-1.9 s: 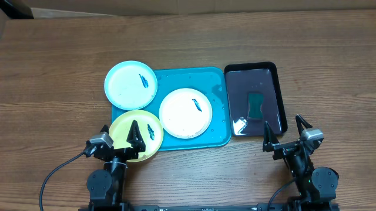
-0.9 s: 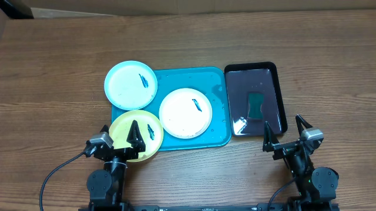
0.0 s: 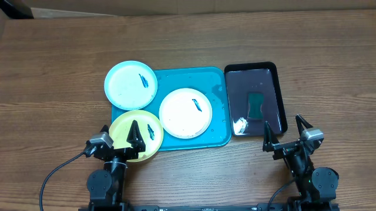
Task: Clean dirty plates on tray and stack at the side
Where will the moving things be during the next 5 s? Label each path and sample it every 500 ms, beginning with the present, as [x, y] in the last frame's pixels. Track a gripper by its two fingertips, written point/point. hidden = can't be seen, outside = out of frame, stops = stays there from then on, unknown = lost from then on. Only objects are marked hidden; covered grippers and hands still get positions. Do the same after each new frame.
robot's left gripper: [107, 126]/[134, 121] [112, 125]/[138, 122] [111, 128]/[141, 129] [107, 118]/[140, 108] [138, 106]/[151, 102] [155, 111]/[169, 109] [156, 106]/[169, 105] [155, 100]/[167, 99] [155, 108]/[167, 107] [158, 111]/[166, 111] [158, 104]/[163, 103]
robot's right gripper: [266, 123]/[296, 116] [261, 126]/[289, 117] [269, 123]/[298, 115] [270, 87]/[302, 90] [258, 84]/[277, 88] [251, 98]/[272, 99] [249, 107]/[269, 108] [248, 109]/[268, 111] stops

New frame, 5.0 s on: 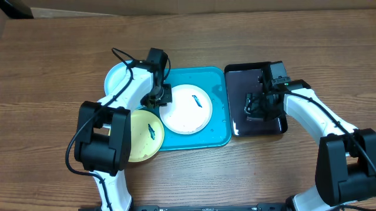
white plate: [186, 109] [184, 105] [184, 102] stops
robot's right gripper: [246, 109]/[269, 111] [246, 108]/[269, 110] [246, 107]/[269, 109] [246, 112]/[264, 114] [247, 114]/[263, 116] [247, 108]/[265, 110] [247, 110]/[263, 112] [250, 105]/[264, 107] [250, 104]/[265, 106] [251, 110]/[264, 112] [249, 109]/[261, 111]

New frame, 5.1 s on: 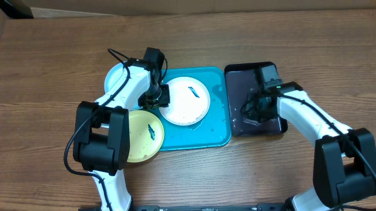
white plate: [184, 101] [184, 101] [184, 101] [184, 101] [184, 101] [186, 104] [186, 104] [187, 103] [188, 103] [190, 103] [193, 104]
green sponge: [253, 110] [253, 110] [253, 110] [253, 110] [253, 86] [253, 87] [254, 89] [254, 92] [254, 96] [245, 92] [228, 82]
robot's left gripper: [155, 108]/[165, 106] [155, 108]/[165, 106] [155, 108]/[165, 106] [155, 108]/[165, 106] [157, 108]/[163, 107] [160, 107]/[161, 107] [161, 107]/[161, 107] [161, 106]/[162, 106] [162, 106]/[162, 106] [163, 105]/[163, 105] [170, 107]/[170, 107]
robot's right gripper: [248, 110]/[260, 111] [250, 110]/[262, 111] [250, 109]/[262, 110] [255, 113]/[257, 113] [258, 90]/[258, 90] [258, 93]/[258, 93] [259, 95]/[259, 95] [257, 101]/[258, 101] [255, 97]/[256, 97] [249, 97]/[250, 97] [214, 86]/[214, 86]

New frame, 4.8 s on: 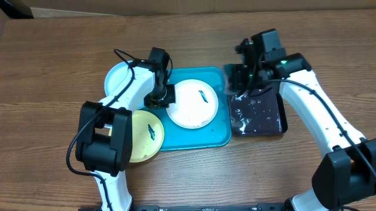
green sponge: [231, 79] [222, 86] [213, 93] [207, 97] [207, 97] [207, 98] [206, 97] [196, 101] [187, 108] [186, 113] [196, 109]
robot's right gripper: [228, 83]/[228, 82] [208, 93]/[209, 93] [211, 95]/[211, 95] [209, 99]/[211, 98] [210, 98]/[210, 98] [210, 100]/[210, 100] [207, 100]/[207, 100] [198, 105]/[198, 105] [182, 117]/[183, 117] [184, 121]/[184, 121] [209, 114]/[210, 114]

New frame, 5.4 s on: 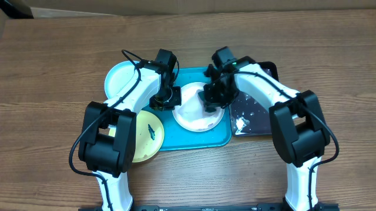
green sponge: [207, 101] [187, 108] [187, 101] [196, 94] [216, 91] [242, 96] [263, 99] stops
robot's right gripper: [206, 107]/[206, 107] [186, 113]/[186, 113] [187, 104]/[187, 104] [199, 94]/[199, 94] [216, 78]/[216, 79] [258, 92]/[258, 92] [258, 101]/[268, 101] [272, 70]/[295, 75] [295, 70]/[321, 80] stops

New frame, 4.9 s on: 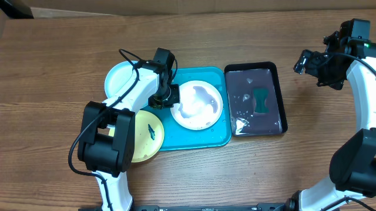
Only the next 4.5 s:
white plate: [197, 105] [194, 100] [190, 84] [200, 68] [220, 62] [239, 59] [251, 57] stops
robot's left gripper: [171, 106]/[171, 106] [167, 105]/[167, 105] [165, 86]/[165, 86] [172, 64]/[172, 64] [209, 59]/[209, 59] [229, 54]/[229, 54] [252, 44]/[252, 44] [253, 42]/[253, 42] [255, 39]/[255, 39] [255, 39]/[255, 39]

